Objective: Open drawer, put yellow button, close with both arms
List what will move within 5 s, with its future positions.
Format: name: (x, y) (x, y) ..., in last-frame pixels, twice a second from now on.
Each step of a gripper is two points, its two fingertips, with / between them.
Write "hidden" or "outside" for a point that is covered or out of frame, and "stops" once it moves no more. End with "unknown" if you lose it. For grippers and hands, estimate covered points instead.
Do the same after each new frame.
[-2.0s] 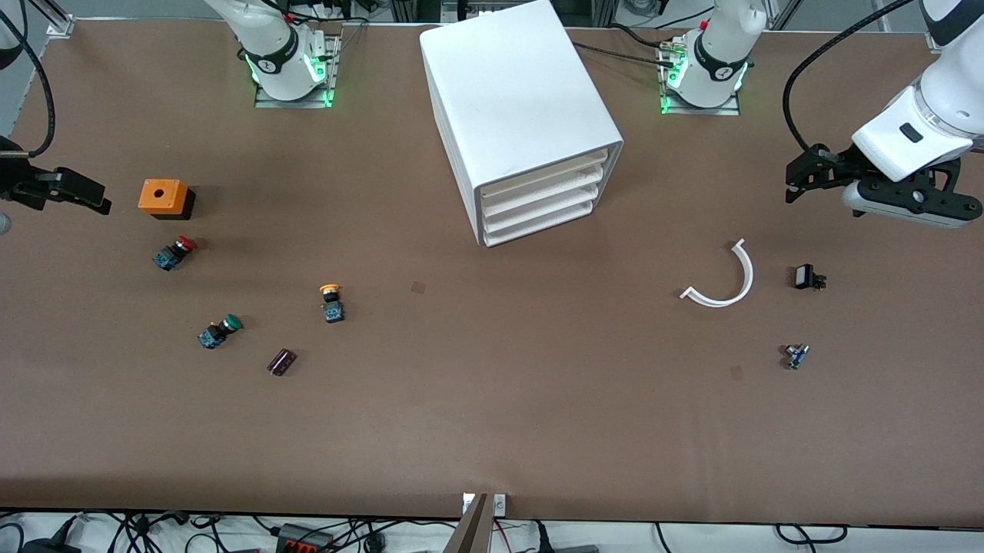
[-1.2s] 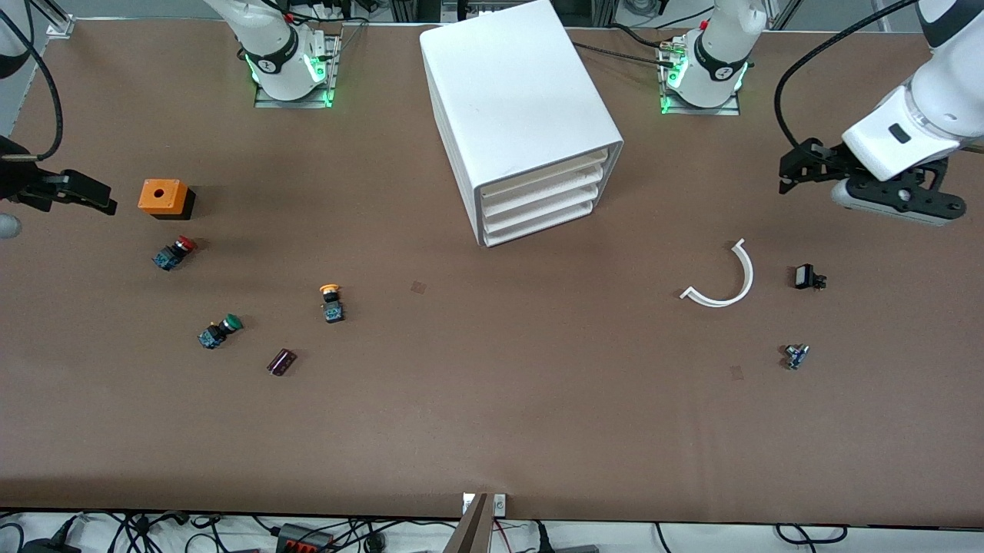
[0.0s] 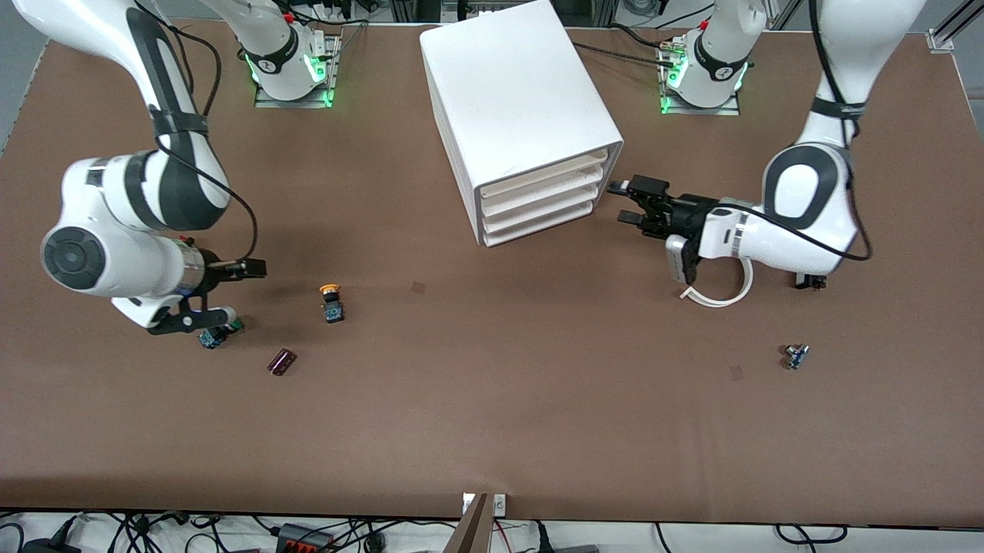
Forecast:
yellow push button: (332, 303) (332, 303) (332, 303) (332, 303) (332, 303) (330, 303) (327, 305) (382, 282) (455, 249) (526, 217) (536, 212)
white cabinet drawer: (527, 134) (527, 134) (527, 134) (532, 142) (557, 190) stops
robot's left gripper: (610, 188)/(620, 215) (575, 167)/(578, 190) (566, 167)/(567, 178) (573, 178)/(573, 183) (597, 225)/(597, 229) (606, 230)/(608, 249) (653, 221)/(674, 250) (713, 225)/(761, 242) (762, 240)/(819, 256) stops
robot's right gripper: (209, 278)/(255, 272) (252, 295)/(296, 286) (284, 308)/(325, 298) (306, 313)/(345, 301) (317, 311)/(342, 303) (319, 323)/(336, 317) (302, 326)/(323, 319) (369, 308)/(391, 297) (447, 264)/(469, 253) (514, 222)/(535, 213) (539, 207)/(560, 199)

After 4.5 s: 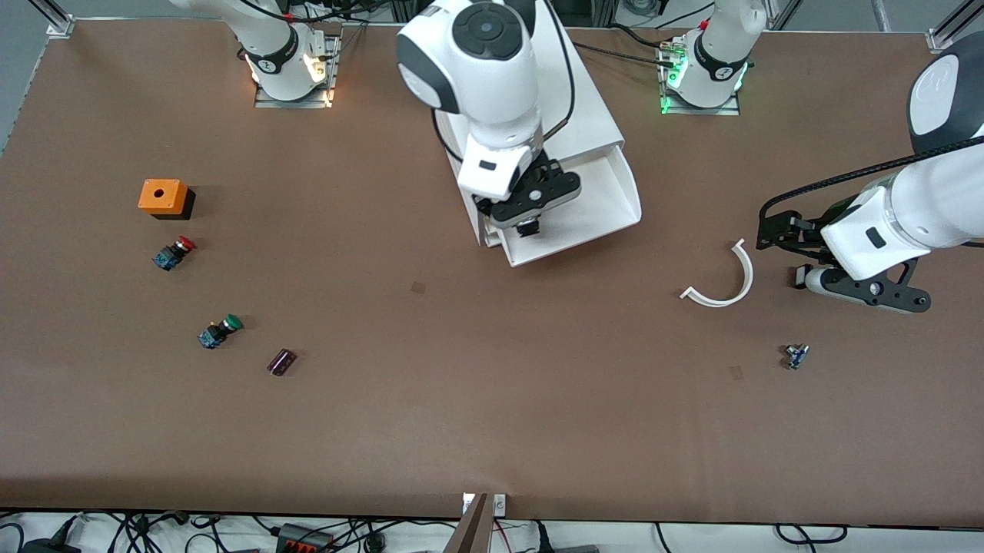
yellow push button: (526, 217) (536, 212) (547, 207) (555, 203) stops
robot's left gripper: (760, 243)/(817, 257) (760, 244)/(817, 257) (759, 244)/(816, 257) (759, 244)/(816, 256) (759, 244)/(816, 256) (759, 244)/(816, 254) (708, 253)/(761, 254) (629, 271)/(678, 265) (595, 270)/(641, 262) (577, 268)/(621, 259) (559, 255)/(602, 244)
robot's right gripper: (513, 223)/(534, 214) (539, 207)/(560, 199) (542, 205)/(562, 197) (542, 213)/(561, 205) (535, 215)/(572, 201) (440, 238)/(495, 230) (306, 297)/(361, 301) (197, 311)/(251, 321) (108, 285)/(163, 299) (4, 241)/(68, 248) (1, 221)/(67, 227)

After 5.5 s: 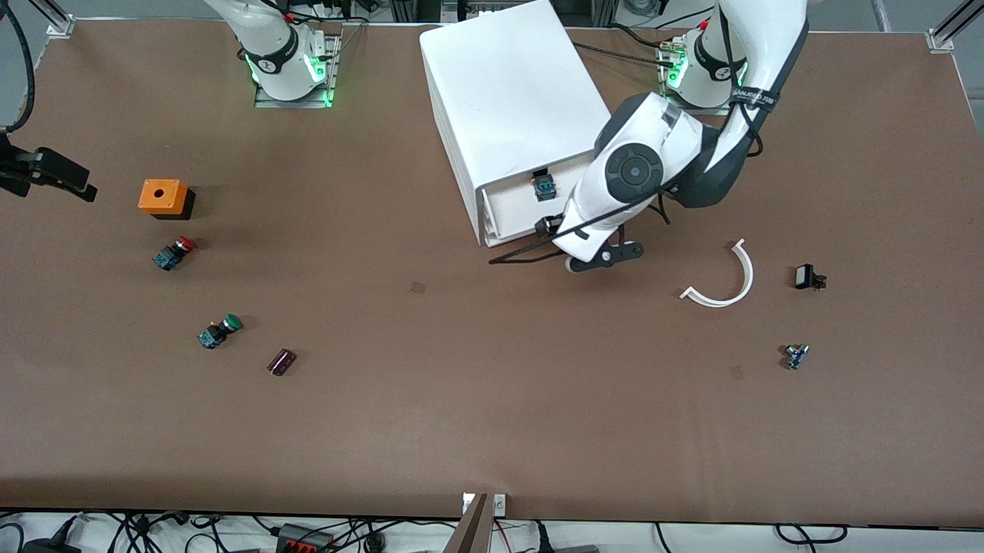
white cabinet drawer: (544, 167) (534, 146) (528, 136) stops
robot's left gripper: (548, 231)/(591, 220) (538, 213)/(580, 202) (535, 201)/(577, 191) (537, 198)/(580, 188) (554, 209)/(598, 199) (653, 246)/(705, 243) (756, 242)/(814, 251) (806, 218)/(867, 230) (800, 206)/(861, 217) stops
robot's right gripper: (29, 191)/(91, 196) (32, 186)/(93, 191) (32, 186)/(94, 191) (32, 185)/(94, 190) (38, 184)/(99, 188) (42, 184)/(104, 188) stops

